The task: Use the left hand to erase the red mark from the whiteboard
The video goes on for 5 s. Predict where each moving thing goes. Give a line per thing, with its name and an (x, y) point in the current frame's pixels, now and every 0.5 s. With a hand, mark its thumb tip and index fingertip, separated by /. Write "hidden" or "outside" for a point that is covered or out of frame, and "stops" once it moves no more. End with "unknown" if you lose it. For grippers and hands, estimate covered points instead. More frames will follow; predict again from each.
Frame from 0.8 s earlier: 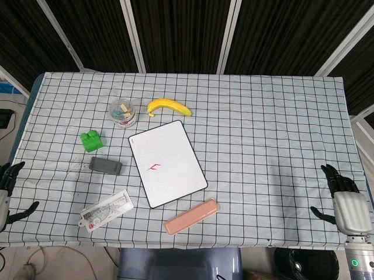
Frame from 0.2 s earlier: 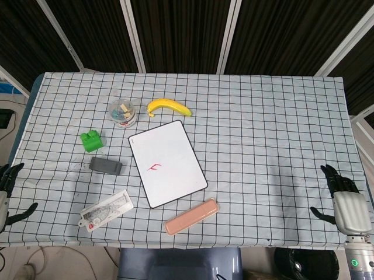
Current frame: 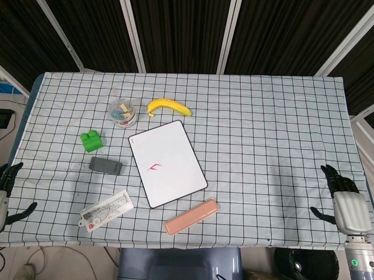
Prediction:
dark gray whiteboard eraser: (106, 166) (106, 166) (106, 166) (106, 166) (106, 166) (106, 166) (106, 165) (108, 159) (122, 149) (150, 149) (162, 164)
left robot hand: (36, 203)/(22, 163) (47, 199)/(41, 159) (70, 180)/(75, 142) (84, 175)/(93, 146) (95, 172)/(105, 151) (99, 173)/(109, 154) (103, 173)/(111, 156) (105, 166)/(112, 151) (119, 157)/(126, 141) (146, 157)/(154, 142) (158, 171)/(169, 157)

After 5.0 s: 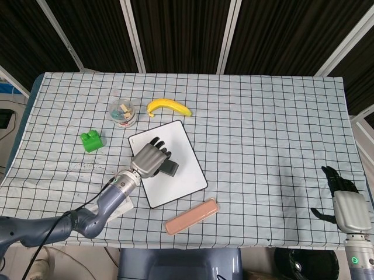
dark gray whiteboard eraser: (162, 164) (162, 163) (160, 165) (152, 167) (154, 161) (146, 154) (116, 159) (87, 169) (88, 172) (92, 173) (92, 173)
left robot hand: (158, 171)/(169, 157) (157, 170)/(168, 156) (155, 171)/(166, 158) (147, 174)/(158, 160) (150, 168)/(161, 154) (142, 161)/(153, 146) (112, 167)/(120, 150) (84, 178)/(91, 161) (85, 181)/(92, 164) (89, 182)/(101, 156) (75, 178)/(82, 142)

